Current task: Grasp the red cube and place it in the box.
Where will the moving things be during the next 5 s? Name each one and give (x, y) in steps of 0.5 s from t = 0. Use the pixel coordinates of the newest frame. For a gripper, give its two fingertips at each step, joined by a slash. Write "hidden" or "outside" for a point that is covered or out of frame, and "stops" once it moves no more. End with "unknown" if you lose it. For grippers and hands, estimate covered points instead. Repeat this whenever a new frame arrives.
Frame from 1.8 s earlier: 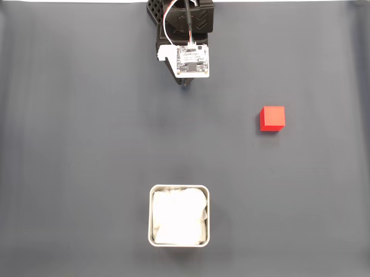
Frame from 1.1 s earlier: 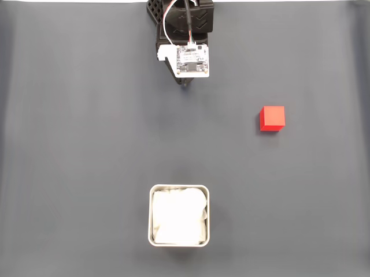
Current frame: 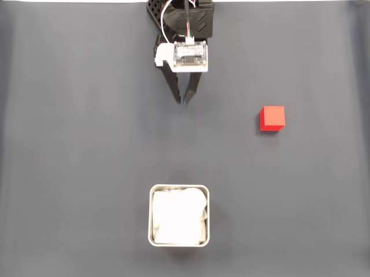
black robot gripper: (179, 103)/(185, 105) (180, 98)/(187, 99) (181, 94)/(189, 95) (194, 102)/(201, 102) (221, 99)/(229, 98) (239, 99)/(249, 96) (254, 99)/(268, 91) (263, 103)/(284, 86) (266, 109)/(291, 87) (264, 113)/(291, 89) (262, 119)/(290, 92)

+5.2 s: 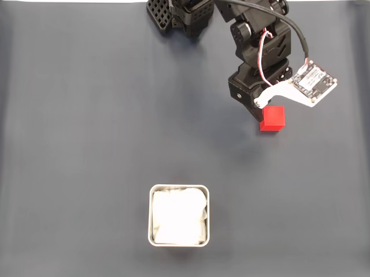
black robot gripper: (261, 122)/(288, 94) (260, 124)/(287, 98) (262, 127)/(289, 101) (267, 128)/(294, 101) (269, 126)/(296, 99) (268, 126)/(295, 99) (262, 132)/(289, 106) (259, 136)/(286, 109) (262, 136)/(290, 109) (265, 135)/(292, 108) (267, 134)/(294, 107)

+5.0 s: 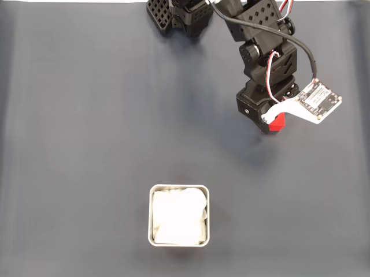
red cube: (272, 118) (272, 118) (275, 116) (277, 114) (279, 111) (281, 109) (282, 107) (283, 106) (283, 109) (284, 112) (285, 115)
black robot gripper: (267, 134)/(294, 107) (267, 134)/(293, 107) (262, 129)/(290, 103) (265, 125)/(292, 100) (267, 122)/(293, 96) (269, 118)/(295, 92) (274, 117)/(298, 89) (276, 117)/(298, 90) (278, 119)/(298, 95) (279, 123)/(297, 100) (280, 126)/(297, 106)

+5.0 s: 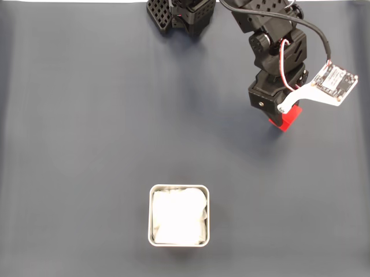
red cube: (285, 115) (274, 131) (262, 147) (251, 163) (231, 181) (211, 198) (197, 207) (191, 209) (188, 211) (186, 213) (179, 219)
black robot gripper: (280, 126)/(297, 106) (266, 141)/(287, 125) (251, 156)/(277, 145) (237, 171)/(268, 164) (217, 187)/(248, 183) (197, 203)/(228, 201) (182, 210)/(214, 211) (176, 212)/(207, 215) (173, 214)/(204, 218) (172, 217)/(209, 218) (168, 220)/(236, 214)

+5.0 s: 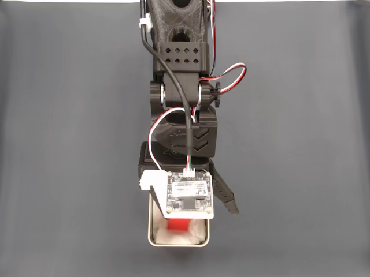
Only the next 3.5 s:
red cube: (179, 219) (177, 211) stops
black robot gripper: (168, 220)/(236, 214) (169, 222)/(238, 216) (169, 223)/(228, 219) (177, 173)/(210, 171) (184, 123)/(191, 123) (183, 108)/(189, 109) (182, 93)/(187, 95) (181, 84)/(186, 86)

